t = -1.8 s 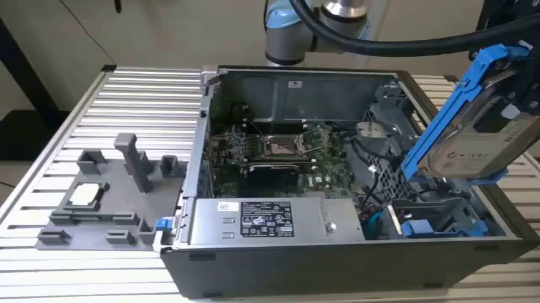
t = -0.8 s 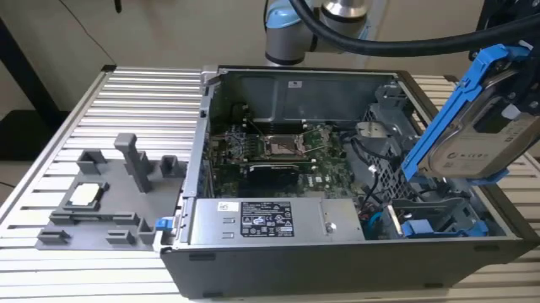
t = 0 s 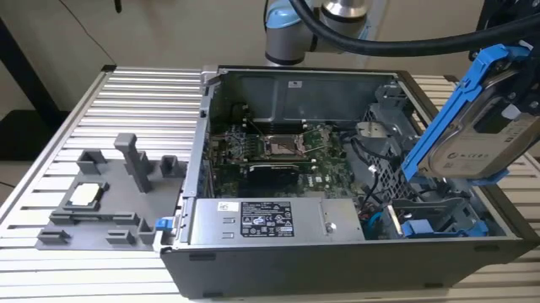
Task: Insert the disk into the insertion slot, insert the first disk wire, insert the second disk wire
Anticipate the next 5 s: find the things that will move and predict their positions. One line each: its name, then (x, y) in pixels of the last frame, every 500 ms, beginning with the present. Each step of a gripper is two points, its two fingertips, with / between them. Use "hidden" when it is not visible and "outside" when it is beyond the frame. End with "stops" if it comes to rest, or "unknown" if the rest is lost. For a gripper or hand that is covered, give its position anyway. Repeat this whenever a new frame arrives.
hard disk in blue caddy: (487, 120) (486, 123) (485, 126) (483, 129) (481, 131) (480, 132) (479, 134) (478, 135) (475, 139) (473, 143) (470, 147)
gripper: (471, 114)/(485, 129) (470, 116)/(484, 131) (468, 119)/(481, 135) (466, 121)/(479, 136) (465, 123)/(478, 138) (464, 124)/(477, 139) (463, 125)/(476, 140) (461, 127)/(474, 142) (459, 131)/(471, 146) (455, 137)/(466, 152) (453, 141)/(464, 156)

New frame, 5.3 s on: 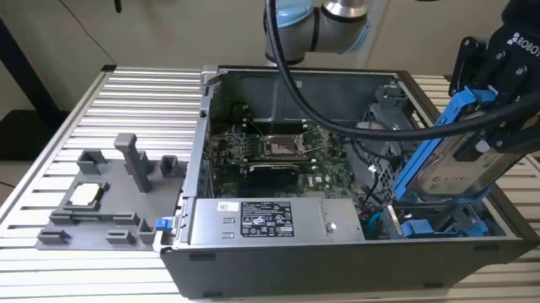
hard disk in blue caddy: (468, 149) (468, 154) (466, 159) (464, 163) (463, 166) (463, 169) (462, 172) (460, 176) (457, 181) (454, 186) (451, 191)
gripper: (452, 142)/(464, 157) (453, 148)/(464, 163) (450, 153)/(461, 168) (448, 156)/(459, 171) (448, 159)/(459, 174) (448, 162)/(459, 177) (448, 165)/(458, 180) (445, 168)/(455, 183) (441, 173)/(451, 187) (438, 177)/(447, 192) (434, 181)/(443, 196)

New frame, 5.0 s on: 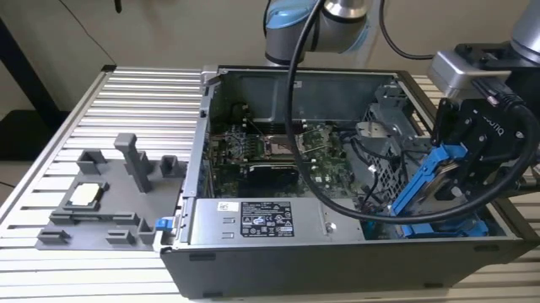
hard disk in blue caddy: (451, 191) (445, 200) (439, 209) (433, 218) (428, 225) stops
gripper: (434, 181)/(443, 196) (431, 185)/(440, 200) (432, 185)/(440, 200) (430, 182)/(443, 202) (437, 174)/(450, 194) (442, 167)/(456, 187) (450, 166)/(465, 186) (461, 164)/(476, 184) (463, 161)/(478, 181) (461, 159)/(477, 178) (458, 156)/(474, 175)

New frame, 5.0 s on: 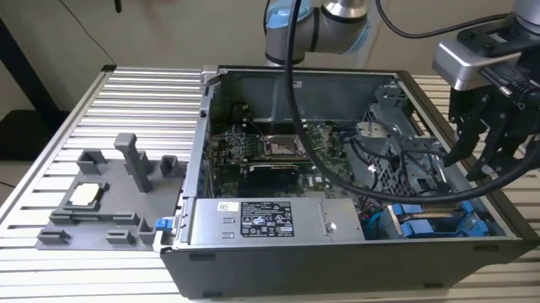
gripper: (458, 156)/(474, 175) (454, 152)/(470, 170) (451, 150)/(467, 168) (445, 148)/(461, 166) (444, 148)/(459, 165) (444, 148)/(459, 165) (445, 148)/(461, 165) (445, 149)/(460, 165) (450, 154)/(455, 160) stops

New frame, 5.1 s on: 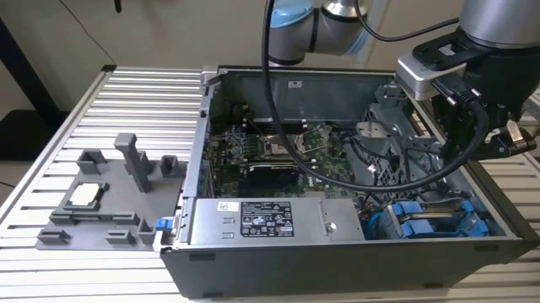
gripper: (451, 156)/(456, 162) (453, 161)/(458, 167) (455, 166)/(459, 172) (456, 170)/(460, 176) (457, 173)/(462, 178) (457, 175)/(462, 181) (457, 176)/(461, 182) stops

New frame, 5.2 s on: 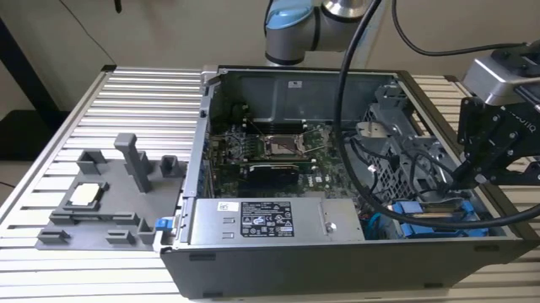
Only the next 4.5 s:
gripper: (461, 178)/(465, 183) (459, 176)/(463, 182) (460, 179)/(464, 184) (459, 183)/(463, 189) (458, 185)/(462, 191) (456, 186)/(460, 191) (457, 187)/(460, 193) (456, 188)/(459, 194) (454, 190)/(457, 196) (452, 192)/(456, 198)

